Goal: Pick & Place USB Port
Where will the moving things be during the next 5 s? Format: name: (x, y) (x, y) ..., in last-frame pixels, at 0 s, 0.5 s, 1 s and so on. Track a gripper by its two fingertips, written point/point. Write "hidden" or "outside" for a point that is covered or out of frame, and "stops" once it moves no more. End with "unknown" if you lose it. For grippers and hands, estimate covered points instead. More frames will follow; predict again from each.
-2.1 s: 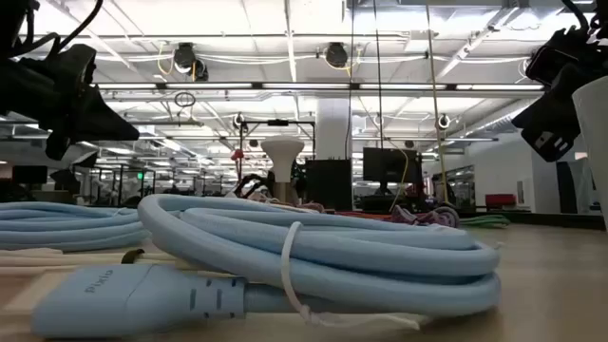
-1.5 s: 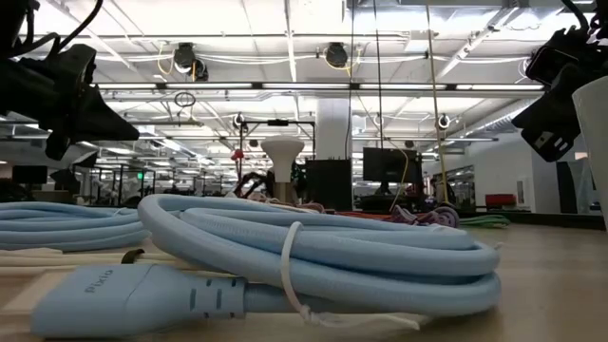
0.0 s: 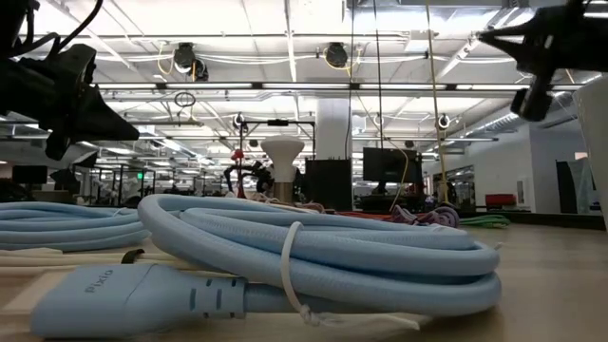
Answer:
robot's left gripper: (140, 133)/(141, 132) (140, 133)/(141, 132) (137, 69)/(137, 69) outside outside (202, 26)/(202, 25) (176, 10)/(177, 7) (191, 15)/(191, 11) (191, 15)/(192, 11) (184, 3)/outside (183, 1)/outside
robot's right gripper: (475, 36)/(475, 36) (465, 45)/(465, 45) (475, 75)/(475, 75) (476, 79)/(476, 79) (465, 64)/(465, 64) outside (453, 138)/(458, 128) (453, 175)/(462, 166) (457, 204)/(462, 195) (451, 227)/(457, 219) (481, 250)/(484, 245)

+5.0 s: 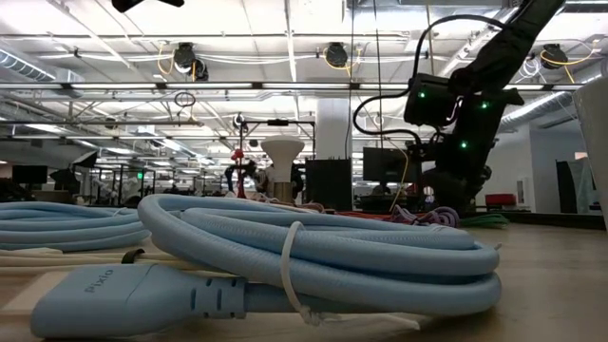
green cable bundle: (477, 221) (506, 219) (521, 82) (593, 59) hidden hidden hidden hidden hidden hidden hidden
robot's left gripper: (183, 1)/outside (184, 2)/outside (189, 10)/(190, 7) (195, 23)/(195, 20) (218, 12)/(219, 8) outside (217, 9)/(218, 5) (181, 121)/(183, 120) (249, 130)/(254, 123) (141, 162)/(151, 148) (47, 197)/(43, 192)
robot's right gripper: (481, 250)/(484, 245) (476, 213)/(476, 213) (526, 77)/(526, 77) outside outside outside outside outside outside (381, 9)/(384, 13) (381, 30)/(385, 34)

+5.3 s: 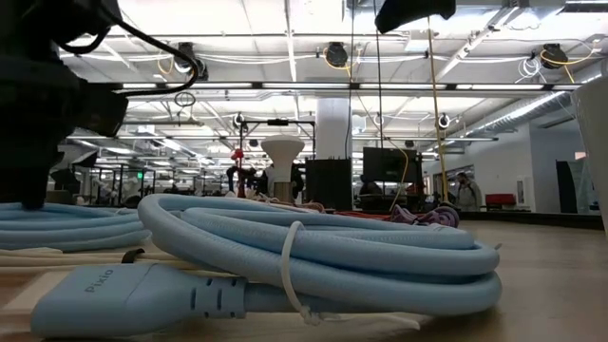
thick light blue coiled cable: (67, 226) (68, 226) (69, 226) (69, 228) (69, 229) (67, 227) (60, 195) (68, 62) hidden hidden hidden
robot's left gripper: (34, 217)/(37, 205) (76, 211)/(79, 205) (78, 208)/(78, 208) (41, 215)/(48, 201) (54, 215)/(71, 185) (36, 247)/(43, 235) (33, 217)/(35, 215) (67, 97)/(67, 93) outside outside outside
robot's right gripper: (376, 27)/(379, 32) (373, 24)/(377, 29) (369, 18)/(373, 24) (368, 18)/(372, 24) (367, 19)/(371, 24) (367, 19)/(371, 24) (364, 16)/(368, 22) (361, 15)/(365, 21) (332, 56)/(336, 66) outside/(299, 8) outside

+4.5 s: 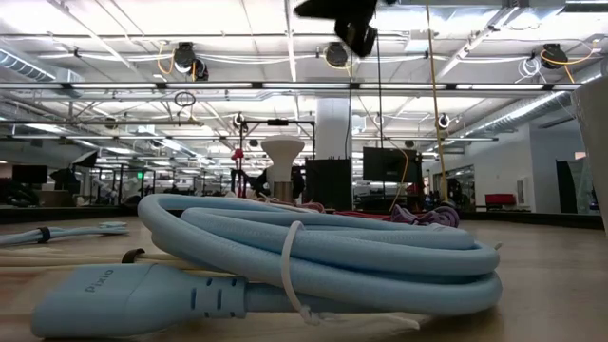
robot's right gripper: outside/(299, 8) outside outside outside outside outside outside stops

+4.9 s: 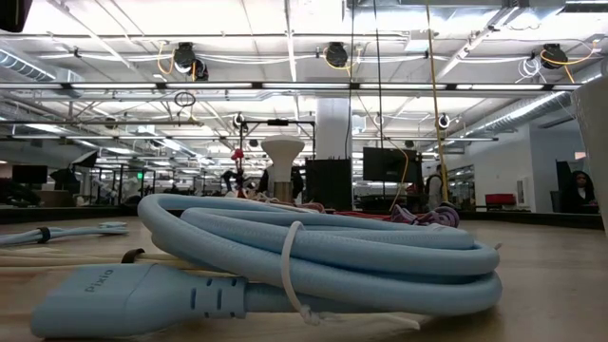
thin light blue cable with black strap: (59, 233) (59, 233) (59, 233) (59, 233) (59, 233) (74, 212) (148, 107) hidden hidden hidden hidden
robot's left gripper: outside outside (62, 80)/(74, 78) (15, 184)/(44, 191) (43, 204)/(67, 205) (8, 262)/(32, 267) (126, 160)/(126, 160) outside outside outside outside

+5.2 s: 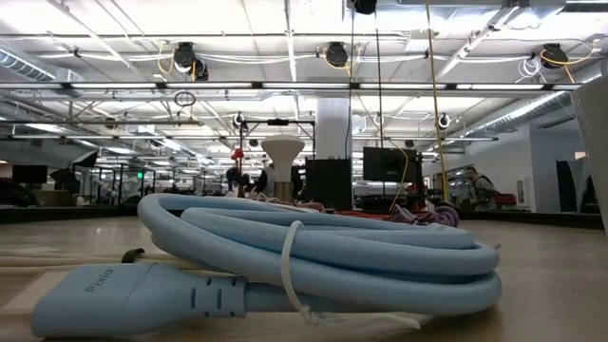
robot's left gripper: outside outside outside outside outside outside outside outside outside outside (197, 18)/outside
robot's right gripper: outside outside outside outside outside outside outside outside outside outside (382, 8)/(382, 8)

